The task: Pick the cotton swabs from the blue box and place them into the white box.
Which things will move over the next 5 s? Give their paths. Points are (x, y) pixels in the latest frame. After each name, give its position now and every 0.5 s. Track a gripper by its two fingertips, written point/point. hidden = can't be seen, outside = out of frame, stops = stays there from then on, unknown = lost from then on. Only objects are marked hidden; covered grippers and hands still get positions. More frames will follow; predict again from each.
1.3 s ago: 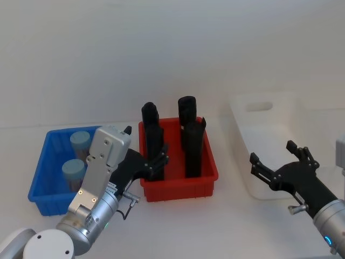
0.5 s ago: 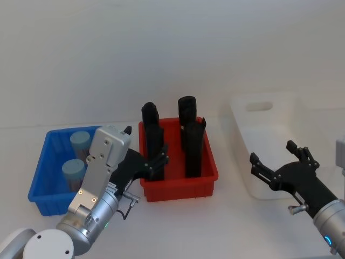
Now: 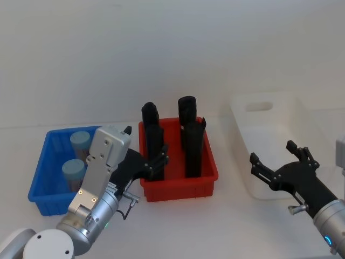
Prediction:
cotton swab jar with light blue lid: (75, 175) (75, 175) (75, 175) (75, 175) hidden (75, 175) (75, 175) (75, 175) (75, 175) (75, 175) (76, 163)
robot's left gripper: (129, 131)/(164, 147) (129, 131)/(164, 147) (127, 132)/(162, 148) (112, 136)/(146, 148) (90, 138)/(123, 148) (73, 144)/(105, 151) (65, 153)/(95, 159) (61, 160)/(91, 164) (62, 164)/(87, 167) (64, 166)/(83, 169) (64, 151)/(85, 155)

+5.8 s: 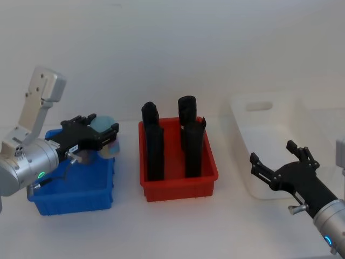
cotton swab jar with light blue lid: (105, 137) (131, 132) (148, 133) (151, 133) stops
robot's left gripper: (95, 119)/(115, 128) (123, 112)/(141, 124) (139, 111)/(157, 125) (144, 111)/(161, 125) stops
robot's right gripper: (252, 156)/(287, 144) (252, 156)/(287, 144) (239, 164)/(272, 148) (206, 178)/(236, 156) (169, 188)/(197, 159) (159, 179)/(187, 151) (155, 169)/(184, 142) (151, 159)/(181, 133) (145, 154)/(175, 130) (141, 154)/(171, 129) (142, 150)/(167, 131)

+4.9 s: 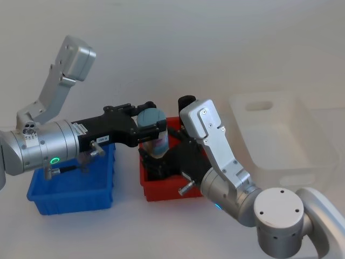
cotton swab jar with light blue lid: (154, 133) (154, 133) (157, 132) (165, 133) (190, 133) (226, 132) (263, 132) (268, 130) (272, 137) (270, 167) (267, 172)
robot's right gripper: (141, 152)/(168, 130) (144, 148)/(163, 133) (144, 147)/(163, 132) (150, 146)/(170, 133) (172, 146)/(193, 134) (209, 146)/(232, 136) (247, 143)/(270, 136) (260, 138)/(281, 132) (258, 138)/(281, 131) (252, 137)/(284, 128) (256, 127)/(289, 117)

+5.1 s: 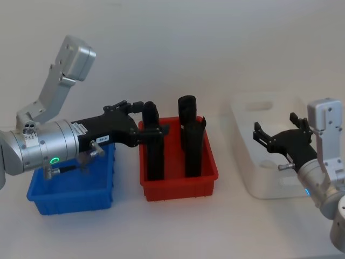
robot's left gripper: (141, 108)/(166, 130) (141, 108)/(166, 130) (139, 113)/(167, 134) (137, 119)/(167, 139) (133, 126)/(166, 144) (129, 131)/(164, 148) stops
robot's right gripper: (256, 126)/(290, 116) (258, 123)/(293, 113) (258, 134)/(293, 124) (254, 151)/(289, 139) (252, 157)/(287, 144) (252, 156)/(287, 144) (252, 156)/(287, 144) (252, 156)/(287, 144) (252, 156)/(287, 144) (249, 155)/(282, 141) (227, 151)/(257, 134)

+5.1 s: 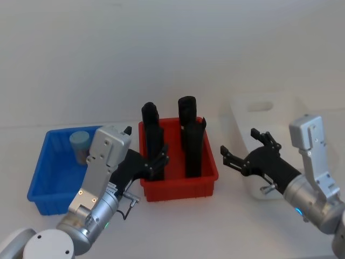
black rolled bundle: (194, 149) (194, 149) (194, 149) (194, 149) (192, 148) (193, 136) (206, 112) (240, 96) (278, 97) (307, 151) (298, 159)
robot's right gripper: (223, 149)/(252, 132) (204, 144)/(230, 126) (188, 144)/(211, 125) (178, 142)/(200, 124) (175, 137)/(190, 125) (176, 122)/(187, 114) (191, 92)/(204, 85) (225, 74)/(240, 67) (268, 73)/(285, 68) (277, 79)/(307, 72) (276, 80)/(314, 70)

